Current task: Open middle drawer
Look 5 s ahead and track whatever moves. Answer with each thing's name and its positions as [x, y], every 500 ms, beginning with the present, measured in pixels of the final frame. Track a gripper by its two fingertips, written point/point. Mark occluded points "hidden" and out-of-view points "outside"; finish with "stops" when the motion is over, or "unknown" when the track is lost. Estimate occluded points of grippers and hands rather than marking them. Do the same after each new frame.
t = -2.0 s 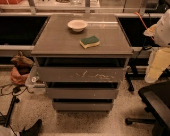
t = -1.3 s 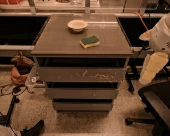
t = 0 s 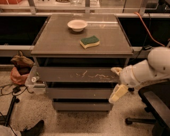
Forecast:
robot gripper: [111, 69]/[110, 102] [103, 81]/[99, 111] [100, 84]/[96, 113] [102, 85]/[96, 112] [104, 85]/[96, 110] [104, 83]/[95, 107] [102, 82]/[94, 105] [100, 82]/[93, 104] [98, 84]/[92, 105] [97, 84]/[91, 106] [96, 85]/[90, 107]

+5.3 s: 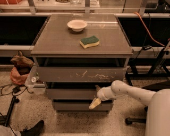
gray drawer: [82, 90] [82, 91] [82, 92] [82, 92] [82, 92] [82, 92] [82, 92] [82, 92] [82, 93] stops
robot gripper: [96, 86]/[90, 108] [95, 88]/[90, 111] [97, 91]/[91, 116] [97, 92]/[91, 116] [97, 90]/[91, 114] [97, 86]/[92, 110] [96, 84]/[91, 107] [94, 88]/[90, 110] [93, 89]/[89, 111] [93, 90]/[89, 112] [93, 91]/[90, 113]

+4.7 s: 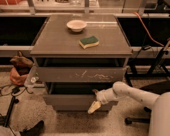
gray drawer: [82, 93] [82, 94] [82, 95] [82, 95] [82, 95] [82, 95] [82, 96] [82, 96] [82, 97] [82, 99] [82, 100]
robot gripper: [93, 90]/[89, 112] [93, 92]/[90, 114] [91, 92]/[88, 114] [88, 92]/[85, 115] [88, 95]/[85, 118] [87, 96]/[85, 120] [87, 97]/[84, 121] [85, 96]/[83, 120] [85, 98]/[82, 122] [84, 101]/[82, 125] [84, 104]/[81, 128]

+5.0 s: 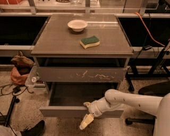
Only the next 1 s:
robot gripper: [84, 104]/[81, 128] [84, 106]/[80, 131] [83, 109]/[79, 133]

